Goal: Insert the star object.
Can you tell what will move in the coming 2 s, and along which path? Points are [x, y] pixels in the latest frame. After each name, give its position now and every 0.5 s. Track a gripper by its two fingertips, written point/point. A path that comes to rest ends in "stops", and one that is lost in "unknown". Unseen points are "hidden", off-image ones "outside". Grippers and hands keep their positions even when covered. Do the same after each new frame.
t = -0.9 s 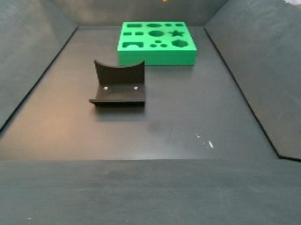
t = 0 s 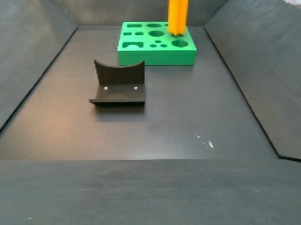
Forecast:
yellow star peg: [178, 13] [179, 13] [179, 14] [180, 17] [180, 22]
robot gripper: outside outside outside [169, 2]/[189, 2] [169, 9]/[189, 10]

